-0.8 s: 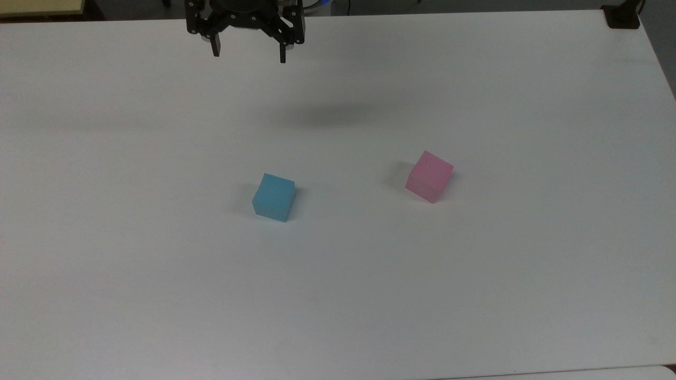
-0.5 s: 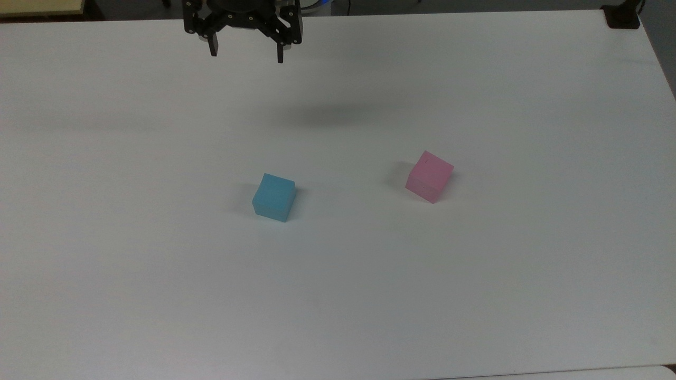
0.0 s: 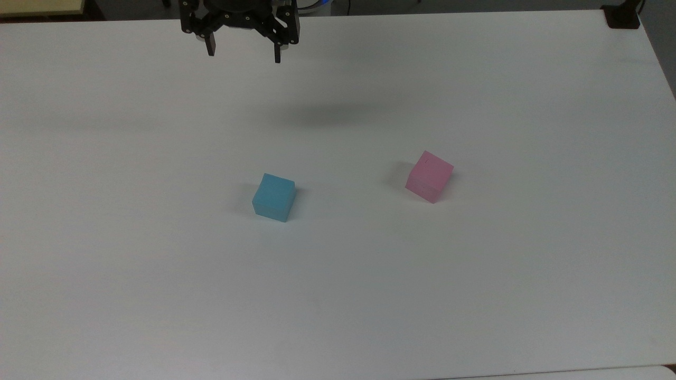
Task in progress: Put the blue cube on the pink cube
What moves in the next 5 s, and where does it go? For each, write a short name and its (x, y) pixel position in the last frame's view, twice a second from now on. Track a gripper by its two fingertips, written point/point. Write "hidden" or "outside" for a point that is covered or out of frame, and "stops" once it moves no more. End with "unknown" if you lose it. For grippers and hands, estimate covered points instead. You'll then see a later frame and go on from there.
blue cube: (275, 197) (275, 197) (275, 197) (275, 197) (275, 197) (275, 197) (275, 197) (276, 197) (302, 188) (392, 155) (441, 161)
gripper: (216, 50)/(275, 57) (216, 50)/(276, 57) (223, 62)/(281, 68) (228, 105)/(283, 110) (236, 152)/(287, 161) (250, 174)/(296, 187) (249, 179)/(294, 193) (257, 188)/(300, 201) (283, 180)/(312, 186) (381, 149)/(412, 149) (427, 160)/(457, 159)

